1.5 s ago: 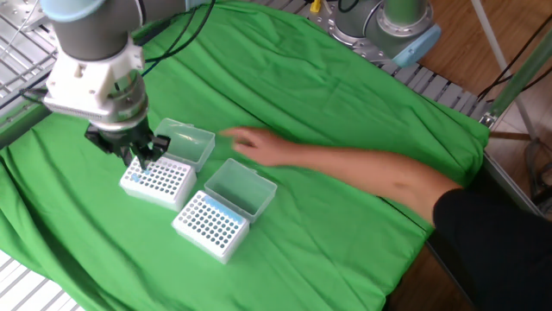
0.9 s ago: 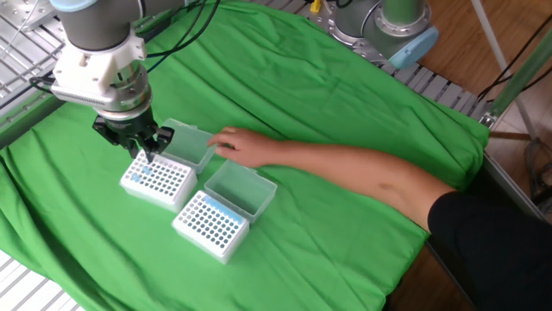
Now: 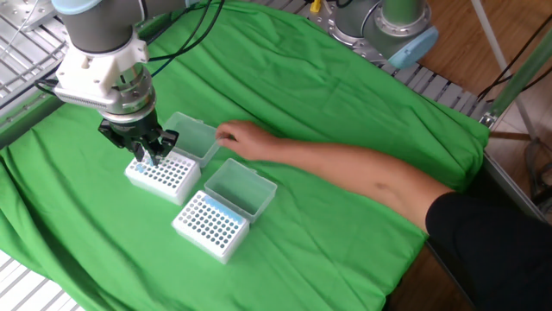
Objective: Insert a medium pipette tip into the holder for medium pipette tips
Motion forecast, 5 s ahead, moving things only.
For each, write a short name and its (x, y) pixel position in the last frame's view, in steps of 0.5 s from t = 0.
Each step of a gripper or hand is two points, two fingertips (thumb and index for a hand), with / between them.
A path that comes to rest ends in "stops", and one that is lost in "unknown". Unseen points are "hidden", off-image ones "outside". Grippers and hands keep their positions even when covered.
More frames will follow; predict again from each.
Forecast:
clear-lidded tip box with row of blue tips: (224, 210) (224, 210) (224, 210) (222, 215) (219, 222) (216, 229) (212, 228) (206, 221) (206, 215) (204, 221) (202, 225)
blue pipette tip: (152, 165) (152, 165) (152, 165) (150, 166) (148, 165) (145, 159) (149, 161) (160, 174) (168, 197) (171, 206) (174, 210)
human hand: (220, 142)/(216, 137) (226, 146)/(223, 136) (233, 149)/(230, 136) (251, 180)/(248, 171) (264, 208)/(259, 199) (268, 225)/(257, 211) (264, 220)/(254, 210) (254, 202)/(252, 198) (253, 195)/(251, 189) (255, 201)/(250, 200) (256, 206)/(249, 206)
gripper: (159, 162)/(142, 158) (158, 164)/(145, 161) (157, 166)/(147, 163) (154, 167)/(148, 166) (149, 165)/(148, 165) (145, 155)/(144, 155) (145, 148)/(144, 148) (155, 164)/(155, 164) (164, 188)/(164, 188) (167, 200)/(167, 199) (171, 203)/(171, 203)

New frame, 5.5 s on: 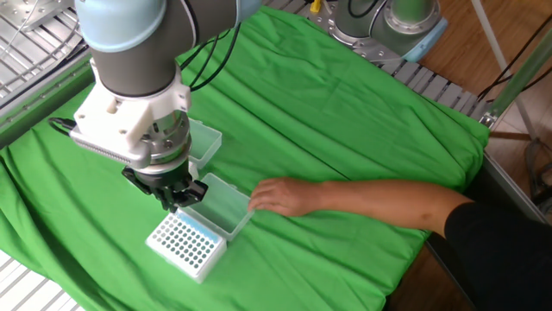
blue pipette tip: (176, 214) (178, 215) (179, 215) (181, 216) (185, 215) (188, 213) stops
human hand: (255, 207)/(248, 208) (255, 207)/(248, 208) (256, 208)/(249, 208) (256, 208)/(250, 208) (256, 209)/(253, 205) (257, 207)/(255, 202) stops
gripper: (174, 207)/(173, 207) (175, 208)/(175, 207) (185, 211)/(168, 205) (180, 202)/(166, 199) (165, 187)/(150, 184) (152, 169)/(135, 167) (144, 167)/(128, 166) (144, 170)/(130, 170) (142, 171)/(135, 170) (141, 166)/(135, 165) (138, 157)/(133, 156)

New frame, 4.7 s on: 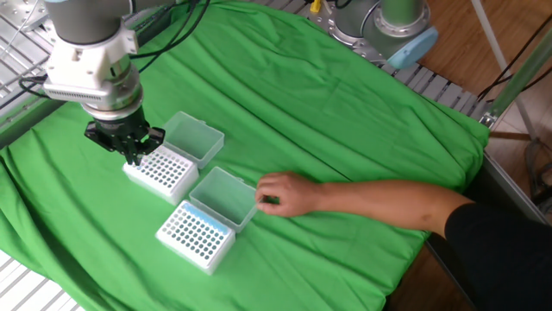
clear-lidded tip box with row of blue tips: (208, 220) (207, 220) (207, 220) (207, 220) (207, 220) (206, 221) (205, 223) (205, 222) (205, 223) (210, 225) (243, 232)
blue pipette tip: (191, 211) (190, 209) (190, 209) (190, 209) (190, 209) (189, 210) (188, 212) (188, 211) (188, 211) (192, 213) (222, 222)
blue pipette tip: (137, 167) (135, 163) (139, 168) (156, 183) (168, 195) (174, 200) (177, 204) (180, 206) (183, 208) (187, 209) (218, 220)
human hand: (257, 205)/(256, 200) (257, 206)/(256, 201) (257, 206)/(256, 201) (257, 207)/(256, 202) (257, 208)/(256, 203) (257, 209)/(256, 204) (256, 210)/(255, 205) (256, 208)/(254, 204) (256, 209)/(255, 205) (260, 213)/(259, 208) (289, 214)/(285, 209)
gripper: (140, 163)/(135, 162) (137, 156)/(132, 155) (140, 158)/(134, 158) (157, 176)/(152, 175) (171, 189)/(166, 188) (176, 194)/(171, 193) (179, 197)/(174, 196) (181, 200)/(172, 198) (185, 200)/(168, 197) (176, 184)/(161, 179) (168, 170)/(155, 165)

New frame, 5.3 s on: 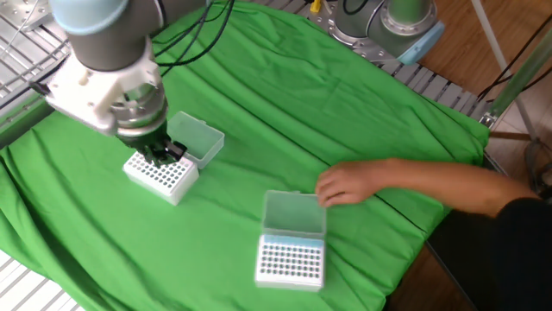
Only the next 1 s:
clear-lidded tip box with row of blue tips: (292, 239) (256, 222) (220, 204)
blue pipette tip: (271, 239) (235, 215) (200, 190)
blue pipette tip: (267, 239) (231, 213) (196, 187)
human hand: (324, 204)/(319, 200) (298, 199)/(291, 194) (272, 194)/(263, 187)
gripper: (163, 164)/(152, 158) (152, 147)/(143, 141) (149, 143)/(141, 137)

